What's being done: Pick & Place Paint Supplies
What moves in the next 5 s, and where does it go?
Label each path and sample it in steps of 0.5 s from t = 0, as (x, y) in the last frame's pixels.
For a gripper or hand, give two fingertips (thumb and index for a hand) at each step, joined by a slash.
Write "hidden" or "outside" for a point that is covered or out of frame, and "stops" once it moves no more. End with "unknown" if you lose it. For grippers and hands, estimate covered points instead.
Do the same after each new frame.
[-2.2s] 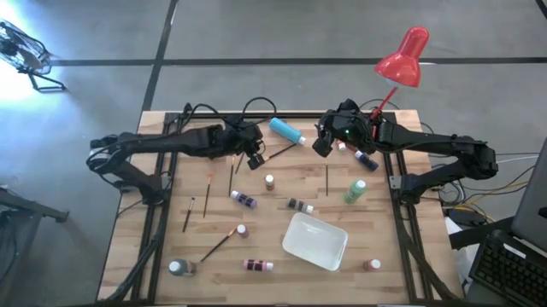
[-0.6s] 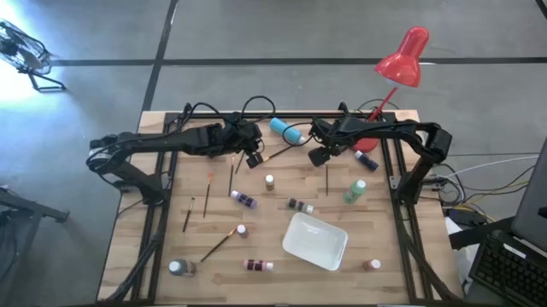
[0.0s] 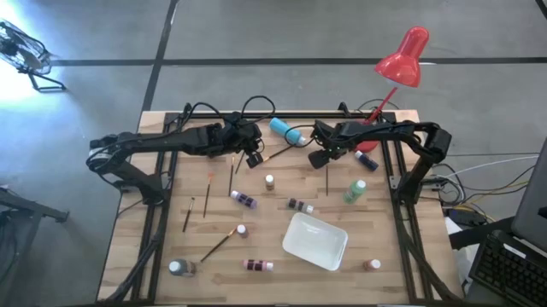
thin dark paintbrush: (327, 180) (327, 180) (327, 180) (327, 180) (328, 179) (333, 174) (317, 157) (309, 151) (305, 153) stops
robot's left gripper: (258, 134)/(261, 139) (258, 134)/(261, 139) (258, 134)/(261, 139) (258, 134)/(261, 139) (258, 134)/(261, 139) (258, 134)/(261, 139) (271, 134)/(274, 139) (287, 139)/(288, 145) (303, 144)/(303, 152) (308, 140)/(308, 149) (308, 145)/(308, 145)
robot's right gripper: (323, 160)/(330, 156) (321, 159)/(328, 156) (323, 158)/(328, 156) (324, 160)/(326, 159) (325, 159)/(325, 159) (324, 153)/(324, 153) (313, 134)/(313, 134) (308, 137)/(308, 137) stops

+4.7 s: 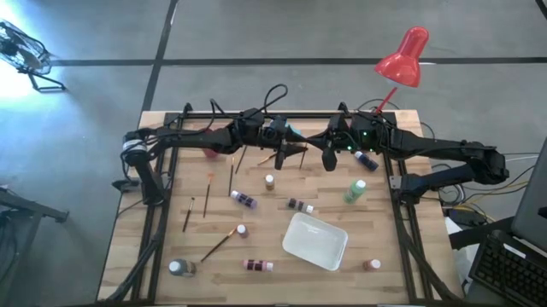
robot's left gripper: (308, 141)/(308, 148) (308, 145)/(308, 146) (303, 141)/(303, 141) (262, 115)/(262, 115) (219, 104)/(219, 104) (215, 102)/(215, 102) (201, 111)/(201, 111) (204, 124)/(205, 124) (202, 128)/(203, 128) (203, 131)/(203, 131) (202, 131)/(206, 132)
robot's right gripper: (306, 140)/(306, 140) (305, 140)/(305, 140) (313, 130)/(315, 128) (318, 132)/(323, 125) (318, 127)/(325, 121) stops

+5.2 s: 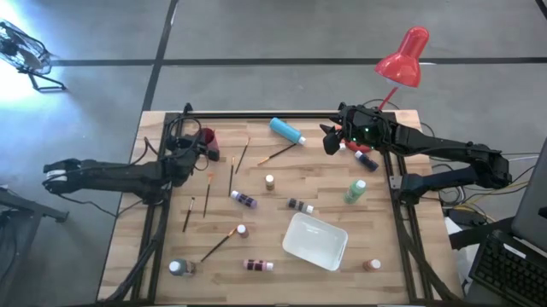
robot's left gripper: (202, 130)/(206, 132) (203, 110)/(210, 114) (215, 126)/(220, 132) (218, 131)/(222, 137) (221, 136)/(225, 142) (223, 135)/(227, 142) (226, 132)/(230, 139) stops
robot's right gripper: (320, 126)/(328, 118) (320, 125)/(327, 119) (320, 124)/(326, 118) (321, 126)/(325, 120) (322, 135)/(327, 128) (342, 151)/(349, 142) (351, 170)/(359, 161) (363, 181)/(371, 173) (365, 195)/(374, 186) (361, 191)/(373, 182) (359, 189)/(371, 180)

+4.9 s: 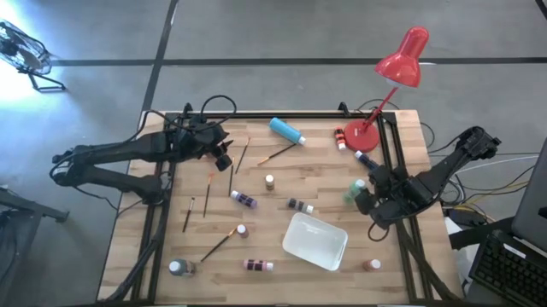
green paint bottle: (354, 192) (355, 190) (355, 189) (353, 187) (348, 187) (340, 192) (332, 217) (331, 235) stops
robot's right gripper: (360, 189)/(372, 180) (356, 188)/(368, 180) (355, 184)/(365, 177) (357, 182)/(362, 179) (353, 182)/(357, 178) (342, 192)/(344, 186) (335, 220)/(334, 213) (334, 236)/(334, 229) stops

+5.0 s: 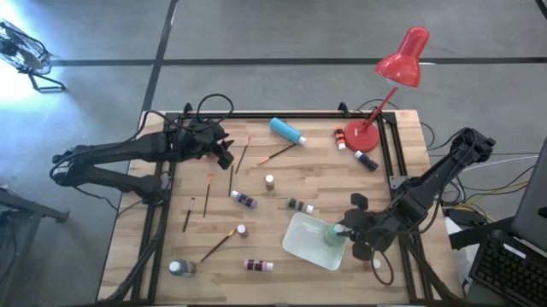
light blue paint bottle: (286, 130) (286, 130) (286, 130) (286, 130) (286, 131) (287, 132) (288, 130) (290, 128) (288, 131) (290, 127) (294, 118)
black camera: hidden hidden hidden hidden (250, 299) (266, 294) (270, 290) (270, 287) (269, 288) (267, 288) (264, 292)
human hand: outside outside outside outside (238, 303)/(239, 294) (258, 290)/(256, 279) (266, 282)/(263, 270) (271, 276)/(267, 263) (267, 279)/(262, 268) (264, 282)/(259, 272) (262, 284)/(257, 275)
robot's left gripper: (229, 135)/(233, 141) (229, 135)/(233, 141) (239, 130)/(243, 136) (256, 131)/(258, 138) (268, 117)/(267, 124) (275, 123)/(273, 129) (279, 122)/(276, 128) (280, 118)/(276, 128) (276, 124)/(271, 136) (276, 123)/(274, 131) (282, 113)/(282, 122)
robot's right gripper: (337, 234)/(337, 228) (336, 243)/(334, 225) (337, 214)/(339, 199) (335, 193)/(340, 180) (338, 187)/(344, 173) (340, 177)/(348, 161) (338, 167)/(349, 153) (339, 162)/(349, 149) stops

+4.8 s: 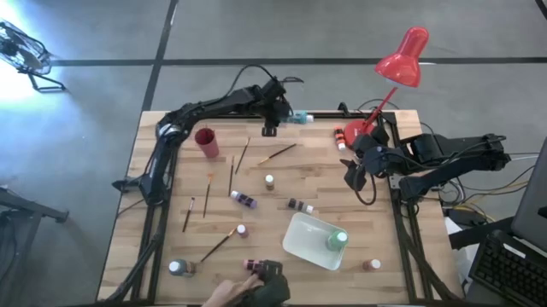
light blue paint bottle: (294, 118) (295, 119) (290, 125) (298, 150) (304, 155) (309, 159) (309, 160) (309, 160) (313, 169) (317, 180) (321, 191)
black camera: (266, 287) (261, 298) hidden hidden hidden hidden hidden hidden hidden hidden hidden
robot's left gripper: (280, 113)/(279, 121) (284, 121)/(284, 129) (287, 134)/(287, 142) (299, 154)/(298, 164) (303, 157)/(302, 167) (310, 162)/(308, 172) (310, 162)/(308, 173) (310, 162)/(308, 173) (310, 163)/(308, 174) (310, 162)/(307, 177) (290, 142)/(291, 159)
robot's right gripper: (340, 160)/(348, 149) (340, 164)/(347, 152) (325, 164)/(330, 148) (319, 164)/(323, 149) (316, 163)/(320, 146) (313, 163)/(317, 148) (313, 158)/(315, 150) (313, 160)/(316, 148) (314, 158)/(315, 150) (314, 159)/(316, 151) (321, 182)/(322, 175)

